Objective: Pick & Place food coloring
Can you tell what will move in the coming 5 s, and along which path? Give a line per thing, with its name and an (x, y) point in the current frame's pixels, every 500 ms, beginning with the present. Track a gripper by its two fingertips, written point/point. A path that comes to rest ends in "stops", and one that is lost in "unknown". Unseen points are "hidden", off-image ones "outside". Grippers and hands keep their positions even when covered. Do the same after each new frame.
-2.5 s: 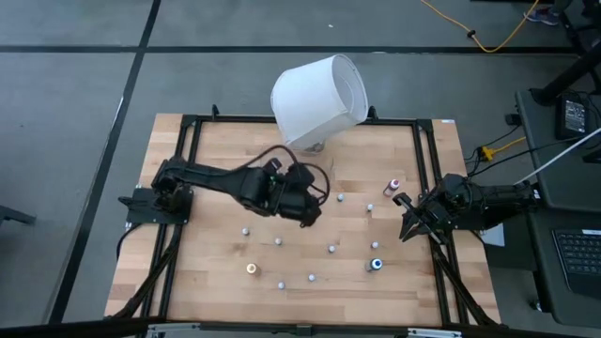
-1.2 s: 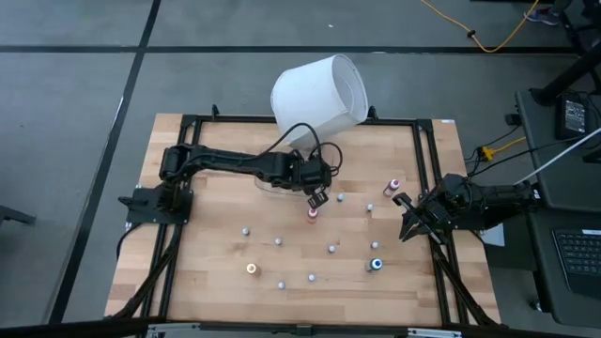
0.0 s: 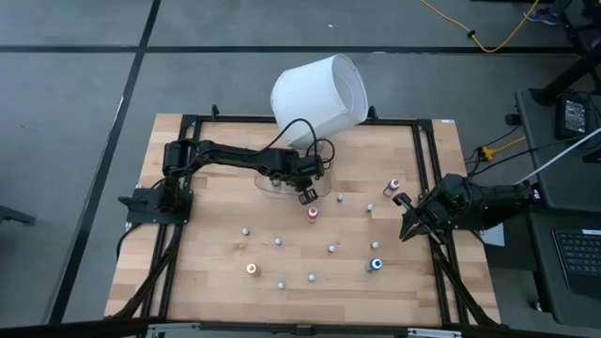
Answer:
robot's left gripper: (306, 178)/(308, 181) (308, 180)/(309, 183) (307, 182)/(308, 184) (307, 183)/(308, 186) (307, 182)/(308, 185) (305, 180)/(308, 187) (306, 166)/(310, 174) (266, 181)/(271, 188) (242, 215)/(246, 223) (231, 223)/(236, 231) (240, 222)/(244, 233)

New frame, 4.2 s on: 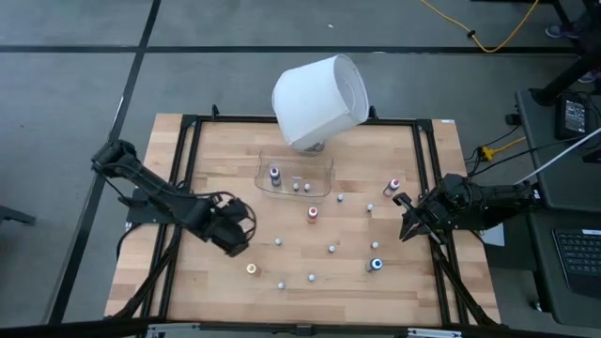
small white-capped bottle: hidden hidden hidden hidden hidden (260, 215) (270, 183) hidden hidden hidden hidden
robot's left gripper: (236, 220)/(241, 227) (234, 221)/(239, 232) (243, 225)/(246, 236) (245, 228)/(248, 236) (247, 231)/(248, 233) (259, 213)/(260, 216) (271, 178)/(272, 181) (282, 183)/(283, 185) stops

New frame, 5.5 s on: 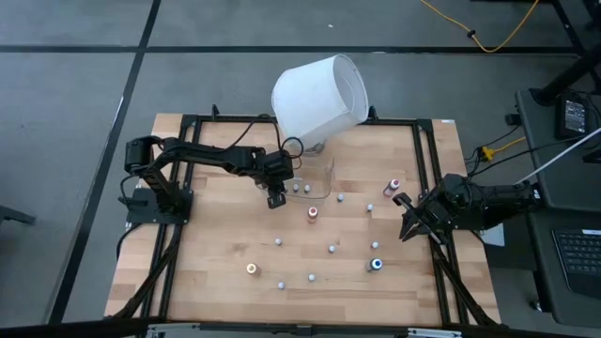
robot's left gripper: (284, 186)/(285, 190) (284, 187)/(285, 191) (285, 187)/(285, 191) (288, 188)/(289, 191) (267, 192)/(267, 195) (250, 221)/(249, 223) (264, 232)/(262, 238) (283, 236)/(278, 248) stops

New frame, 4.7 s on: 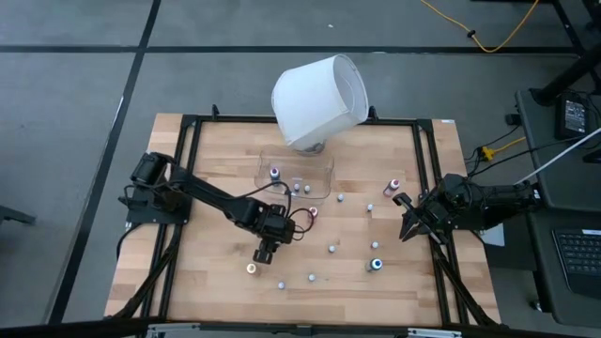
robot's left gripper: (281, 236)/(278, 246) (281, 237)/(279, 245) (280, 229)/(279, 232) (282, 178)/(282, 181) (288, 173)/(288, 176) (293, 172)/(293, 175) (298, 168)/(297, 171) (299, 170)/(299, 174) (297, 175)/(297, 178) stops

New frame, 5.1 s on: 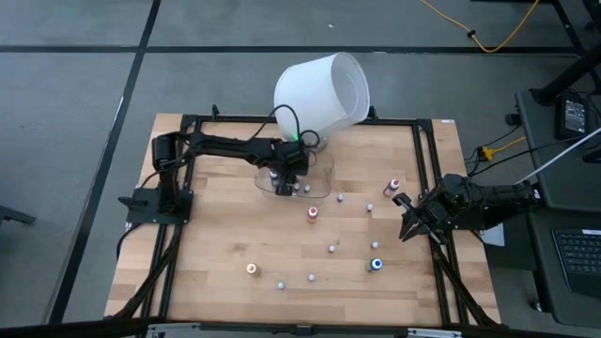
yellow food coloring bottle: (254, 269) (254, 269) (254, 269) (254, 269) (254, 269) hidden hidden hidden hidden (266, 151) (273, 152)
robot's left gripper: (297, 170)/(296, 177) (292, 170)/(291, 177) (275, 198)/(273, 207) (251, 232)/(250, 241) (244, 252)/(247, 267) (253, 264)/(257, 280) (256, 271)/(259, 281) (270, 235)/(275, 245) (248, 150)/(253, 158) (264, 147)/(267, 155) (272, 150)/(272, 158)

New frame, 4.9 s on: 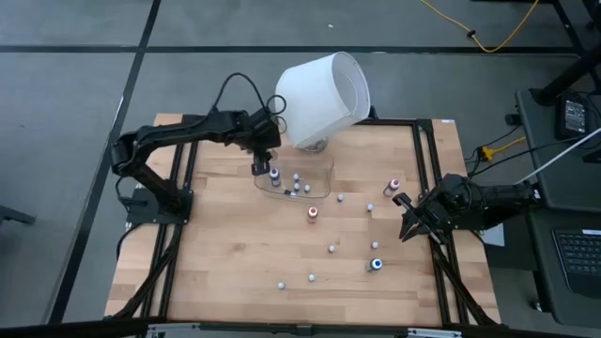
robot's left gripper: (270, 149)/(271, 157) (277, 153)/(277, 161) (275, 157)/(276, 164) (272, 159)/(272, 167) (271, 155)/(271, 167) (263, 140)/(264, 152) (259, 149)/(258, 162) (271, 186)/(269, 198) (278, 242)/(278, 252) (276, 270)/(278, 282) (279, 275)/(280, 290)

